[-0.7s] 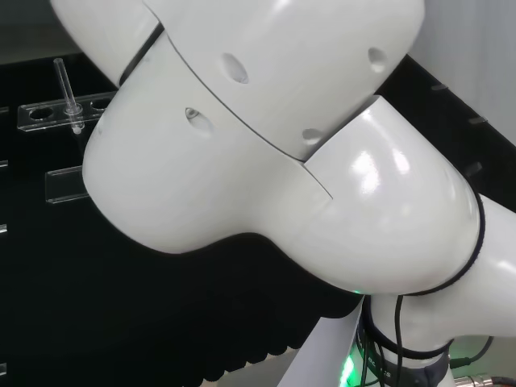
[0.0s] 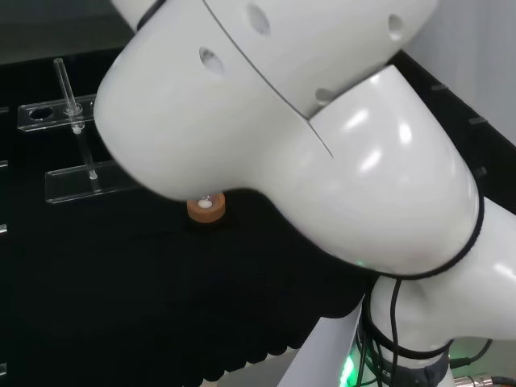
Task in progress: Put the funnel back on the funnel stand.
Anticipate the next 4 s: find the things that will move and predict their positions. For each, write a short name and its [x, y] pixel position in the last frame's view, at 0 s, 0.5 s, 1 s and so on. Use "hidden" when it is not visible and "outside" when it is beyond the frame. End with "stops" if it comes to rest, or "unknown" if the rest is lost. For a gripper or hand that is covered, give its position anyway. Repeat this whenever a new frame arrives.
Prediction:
robot's hand: [220, 63] [223, 41] [211, 32] [204, 45] [204, 57] [206, 69] [210, 61] [193, 50] [191, 40]

